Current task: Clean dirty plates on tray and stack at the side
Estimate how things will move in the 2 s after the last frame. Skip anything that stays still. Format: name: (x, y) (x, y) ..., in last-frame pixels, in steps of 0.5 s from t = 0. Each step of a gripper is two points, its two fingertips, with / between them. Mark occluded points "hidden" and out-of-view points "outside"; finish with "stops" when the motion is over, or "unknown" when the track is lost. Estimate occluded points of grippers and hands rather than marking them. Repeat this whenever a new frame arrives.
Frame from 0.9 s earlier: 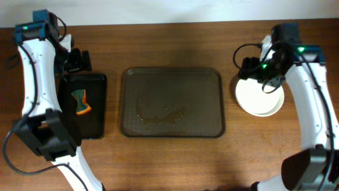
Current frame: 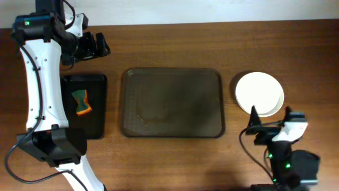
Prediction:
robot's left gripper: (84, 58)/(110, 51) (84, 58)/(110, 51) (73, 32)/(106, 30) (78, 113)/(111, 113) (85, 120)/(115, 123)
robot's right gripper: (253, 106)/(285, 107) (242, 116)/(269, 116) stops

